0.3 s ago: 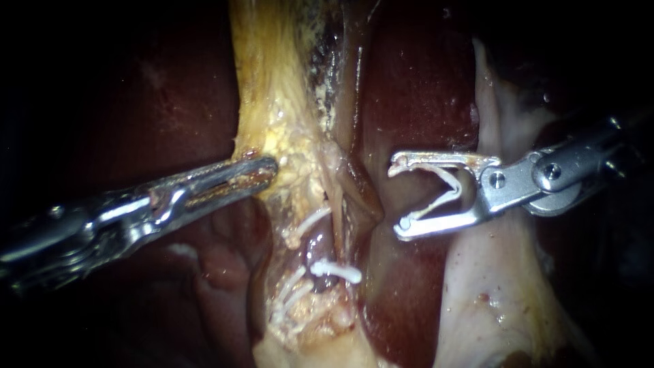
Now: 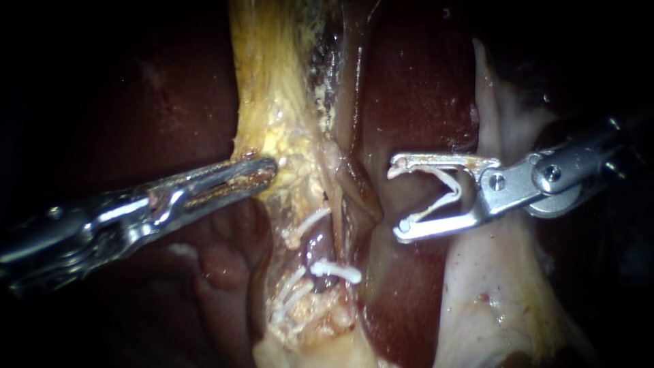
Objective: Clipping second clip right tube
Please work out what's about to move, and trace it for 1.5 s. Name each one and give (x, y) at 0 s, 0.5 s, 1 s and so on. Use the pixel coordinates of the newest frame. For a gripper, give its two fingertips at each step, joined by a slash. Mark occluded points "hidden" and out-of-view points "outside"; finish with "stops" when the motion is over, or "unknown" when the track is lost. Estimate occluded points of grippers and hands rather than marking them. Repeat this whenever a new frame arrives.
white surgical clip: (430, 194) (378, 232) (355, 240) (335, 256)
yellowish gallbladder: (288, 107) (272, 106) (264, 106) (264, 106)
left gripper: (276, 164)/(272, 179) (244, 164)/(239, 182) (231, 164)/(226, 185) (231, 164)/(226, 185)
right gripper: (391, 160)/(396, 236) (341, 199)/(348, 272) (324, 213)/(327, 278) (304, 231)/(308, 291)

